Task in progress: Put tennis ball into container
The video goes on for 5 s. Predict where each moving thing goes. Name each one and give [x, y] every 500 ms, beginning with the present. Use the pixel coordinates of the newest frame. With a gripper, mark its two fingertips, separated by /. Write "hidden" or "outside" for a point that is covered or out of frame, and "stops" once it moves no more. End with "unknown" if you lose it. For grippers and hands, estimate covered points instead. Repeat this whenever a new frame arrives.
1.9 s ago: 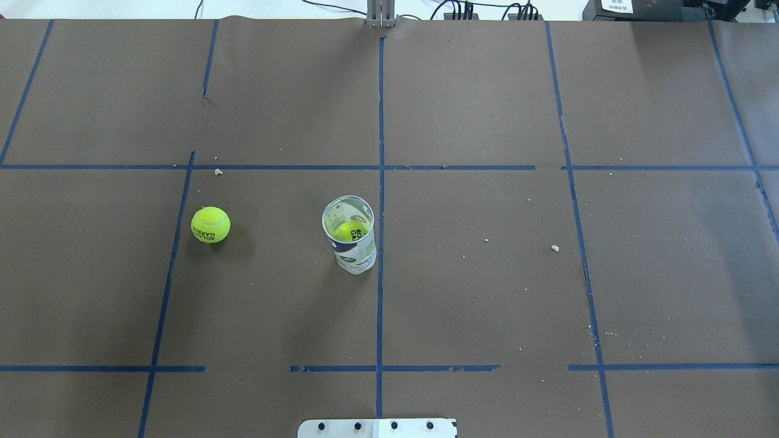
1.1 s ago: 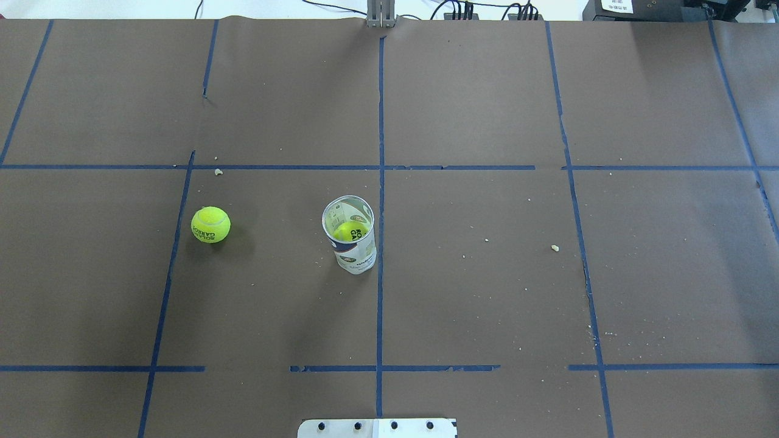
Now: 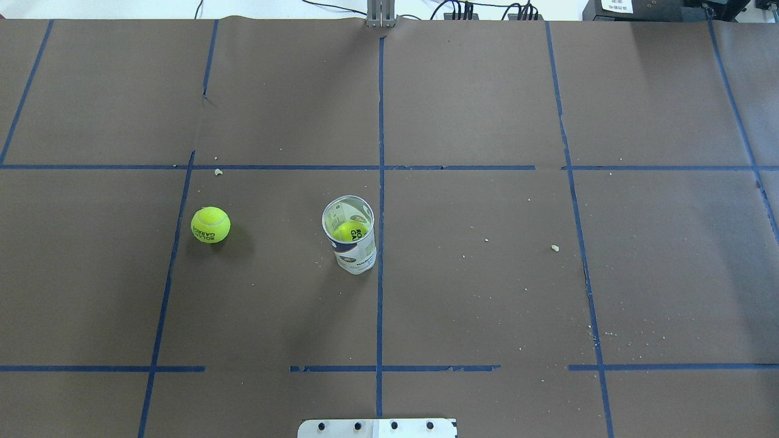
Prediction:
yellow tennis ball: [211, 225] [211, 225] [211, 225] [211, 225] [211, 225] [211, 225] [208, 217] [206, 207] [210, 192] [243, 174] [293, 179]
robot's left gripper: outside outside/[25, 115] [104, 161]/[152, 158] [165, 200]/[212, 195] [183, 217]/[228, 211] [188, 224]/[232, 219] [194, 224]/[234, 220] [199, 217]/[231, 214] [192, 187]/[231, 180] [230, 181]/[272, 167] [287, 194]/[328, 178]

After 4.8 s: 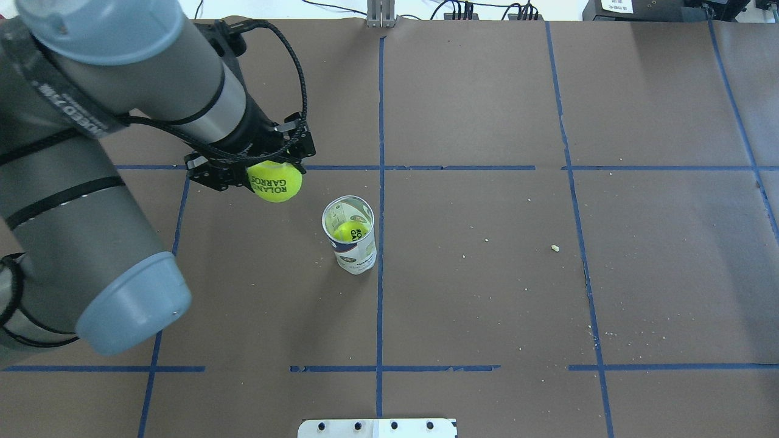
yellow tennis ball: [275, 175] [328, 187] [339, 201] [345, 216] [348, 224] stops
robot's left gripper: [271, 189]/[313, 173] [311, 195]/[351, 179] [319, 202]/[360, 187] [311, 205]/[368, 184] [301, 205]/[360, 187] [215, 161]/[274, 160] [73, 100]/[129, 109] outside/[0, 92] outside outside outside

